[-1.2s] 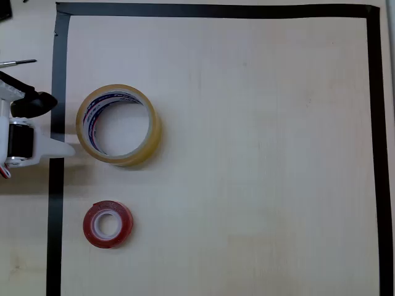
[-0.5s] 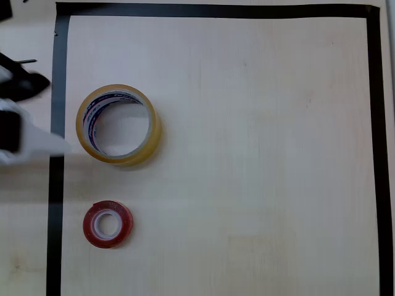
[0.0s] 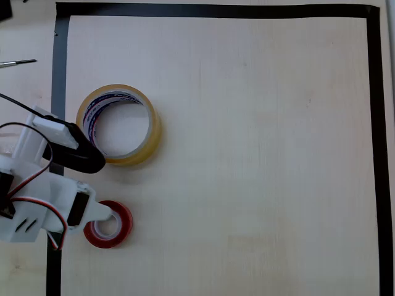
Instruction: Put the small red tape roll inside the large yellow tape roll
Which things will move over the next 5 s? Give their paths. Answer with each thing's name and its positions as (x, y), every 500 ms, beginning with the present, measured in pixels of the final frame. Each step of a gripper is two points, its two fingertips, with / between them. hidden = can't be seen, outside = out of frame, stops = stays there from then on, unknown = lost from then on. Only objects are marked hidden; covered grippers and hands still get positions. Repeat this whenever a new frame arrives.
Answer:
small red tape roll: (108, 224) (108, 224) (108, 224) (103, 220) (96, 214) (88, 180) (82, 141) (95, 131) (113, 134) (118, 134) (119, 134)
gripper: (82, 204)/(95, 209) (85, 205)/(112, 217) (83, 211)/(113, 226) (82, 210)/(113, 226) (74, 207)/(80, 210) (75, 217)/(81, 220) (59, 143)/(66, 143) (78, 135)/(85, 135) (78, 135)/(96, 133) (64, 134)/(84, 132) (64, 162)/(64, 162)

